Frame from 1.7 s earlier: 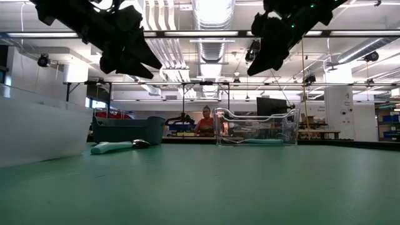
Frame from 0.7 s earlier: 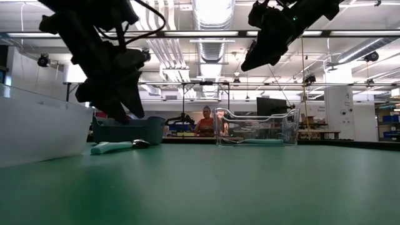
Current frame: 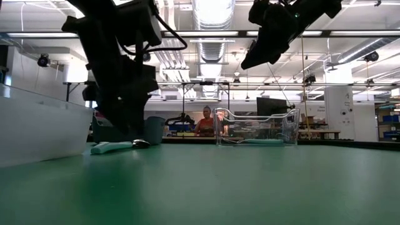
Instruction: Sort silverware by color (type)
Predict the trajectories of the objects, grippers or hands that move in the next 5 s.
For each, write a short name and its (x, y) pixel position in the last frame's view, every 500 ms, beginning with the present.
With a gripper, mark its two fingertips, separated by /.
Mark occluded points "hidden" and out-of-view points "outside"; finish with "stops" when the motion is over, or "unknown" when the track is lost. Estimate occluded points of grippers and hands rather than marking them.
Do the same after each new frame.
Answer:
teal-handled metal utensil: (119, 147) (119, 147) (119, 147) (119, 147) (119, 147) (119, 147) (120, 147) (121, 147) (122, 148) (125, 147) (136, 127)
robot's left gripper: (128, 134)/(141, 136) (132, 130)/(147, 132) (133, 129)/(148, 131) (130, 134)/(145, 136) (131, 138)/(146, 140) (133, 139)/(148, 140) (138, 138)/(153, 138) (128, 147)/(144, 148) (138, 152)/(151, 153) (145, 152)/(148, 152) (162, 130)/(162, 130)
robot's right gripper: (242, 66)/(242, 68) (243, 68)/(243, 70) (244, 74)/(244, 75) (244, 74)/(244, 75) (243, 72)/(243, 74) (242, 72)/(242, 73) (242, 72)/(242, 73) (241, 70)/(241, 72) (241, 70)/(241, 72) (241, 70)/(241, 72) (254, 81)/(254, 82)

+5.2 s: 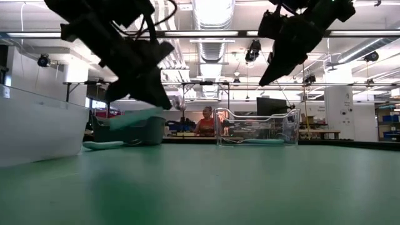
teal-handled metal utensil: (143, 115) (181, 51) (184, 21) (179, 14) (185, 9) (186, 8) (187, 8) (194, 15) (217, 39) (232, 57) (242, 73)
robot's left gripper: (170, 109)/(170, 109) (203, 37)/(203, 37) outside outside outside outside outside outside (184, 14)/(185, 4) (172, 17)/(174, 12) (169, 32)/(174, 30)
robot's right gripper: (261, 83)/(260, 84) (243, 68)/(242, 69) (224, 4)/(222, 10) outside outside outside outside outside (199, 6)/(199, 6) (216, 40)/(216, 40) (227, 66)/(227, 65)

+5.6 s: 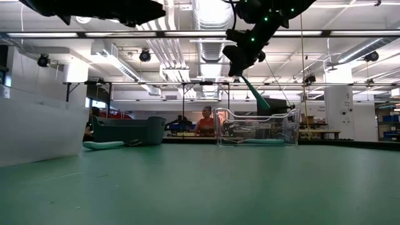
teal-handled metal utensil: (252, 91) (254, 92) (256, 100) (258, 108) (261, 111) stops
robot's left gripper: (165, 13)/(163, 8) outside outside outside outside outside outside outside outside outside outside
robot's right gripper: (230, 75)/(230, 75) (230, 76)/(230, 76) (233, 85)/(233, 85) (236, 93)/(236, 93) (237, 96)/(238, 96) stops

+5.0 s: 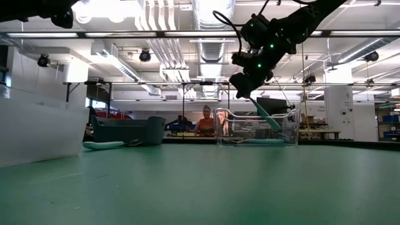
teal-handled metal utensil: (261, 111) (259, 115) (258, 120) (257, 123) (257, 123) (255, 124) (253, 126) (254, 131) (255, 141) stops
robot's left gripper: outside outside outside outside outside outside outside outside outside (101, 15)/(101, 15) (123, 64)/(123, 64)
robot's right gripper: (237, 96)/(238, 96) (236, 91)/(236, 91) (235, 103)/(235, 103) (234, 110)/(234, 110) (234, 110)/(234, 110) (234, 110)/(234, 110) (234, 110)/(234, 110) (233, 111)/(235, 109) (233, 111)/(235, 109) (227, 77)/(229, 77) (224, 53)/(225, 53)

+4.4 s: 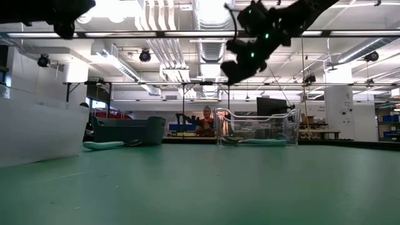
teal-handled metal spoon: (112, 144) (112, 144) (112, 144) (112, 144) (112, 144) (112, 144) (112, 144) (114, 144) (118, 142) (137, 125) (164, 92)
robot's left gripper: (94, 2)/(94, 2) (121, 56)/(121, 56) (125, 95)/(125, 95) (131, 110)/(131, 110) (122, 131)/(122, 131) (120, 139)/(121, 139) (113, 146)/(122, 148) (117, 148)/(121, 149) (124, 147)/(126, 147) (145, 129)/(146, 130) (171, 89)/(172, 90)
robot's right gripper: (228, 87)/(230, 86) (225, 55)/(227, 55) (221, 51)/(223, 51) (222, 52)/(224, 52) (224, 55)/(225, 55) (225, 57)/(226, 56) (225, 57)/(226, 56) (225, 57)/(226, 56) (228, 56)/(229, 56) (234, 60)/(235, 60) (227, 55)/(229, 57)

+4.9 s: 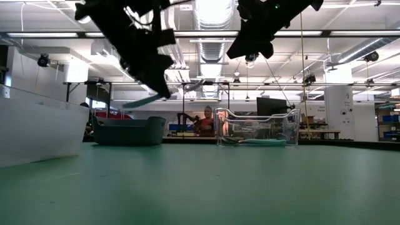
teal-handled metal spoon: (162, 95) (172, 79) (184, 72) (196, 79) (208, 85) (214, 85) (219, 83) (222, 81) (217, 76) (215, 69) (207, 44)
robot's left gripper: (167, 97)/(168, 98) (179, 72)/(180, 73) (186, 66)/(187, 67) (187, 64)/(189, 65) (189, 63)/(193, 66) (207, 66)/(208, 64) (217, 73)/(221, 70) (221, 78)/(225, 75) (227, 79)/(230, 77) (228, 72)/(228, 72) (211, 47)/(211, 47)
robot's right gripper: (228, 56)/(229, 57) (224, 45)/(228, 56) (206, 44)/(212, 58) (203, 54)/(204, 56) (215, 63)/(215, 63) (233, 63)/(233, 63) (232, 55)/(232, 55) (232, 54)/(232, 54) (227, 51)/(227, 51) (222, 41)/(223, 42) outside

